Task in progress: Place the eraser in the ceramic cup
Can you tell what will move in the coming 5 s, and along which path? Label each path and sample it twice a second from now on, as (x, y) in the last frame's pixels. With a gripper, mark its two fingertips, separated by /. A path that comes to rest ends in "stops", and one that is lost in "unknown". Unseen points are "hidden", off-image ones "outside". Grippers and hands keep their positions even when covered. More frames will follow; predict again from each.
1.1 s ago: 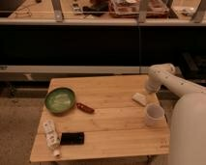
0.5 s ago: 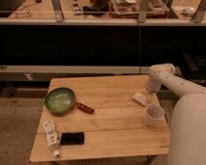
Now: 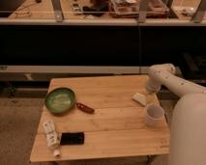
robot's right gripper: (146, 102)/(143, 85) (146, 102)/(143, 85) (145, 102)/(142, 85) (127, 100)/(119, 82) (113, 112)/(103, 93) (111, 114)/(100, 95) (100, 127)/(86, 108) (99, 137)/(85, 119) (92, 144)/(79, 126) (90, 147)/(77, 129) (83, 145)/(77, 135)

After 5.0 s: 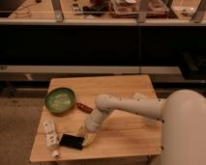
black eraser: (72, 142) (70, 141) (70, 137) (77, 126) (87, 107) (102, 93) (121, 92) (134, 94) (147, 97) (152, 102) (153, 104)
robot's right gripper: (83, 145)/(77, 135) (78, 140)/(78, 139) (80, 133)/(79, 132) (87, 123)/(86, 122) (97, 105)/(96, 103) (113, 93)/(112, 92) (130, 93)/(129, 92) (146, 95)/(146, 94) (158, 101)/(158, 99) (163, 106)/(163, 104) (166, 111)/(165, 107)

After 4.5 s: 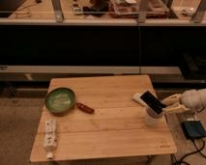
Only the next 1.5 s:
black eraser: (152, 102) (153, 104) (154, 106) (155, 108)
robot's right gripper: (163, 106)/(163, 104) (166, 111)/(165, 107) (168, 118)/(165, 102) (169, 120)/(165, 99)

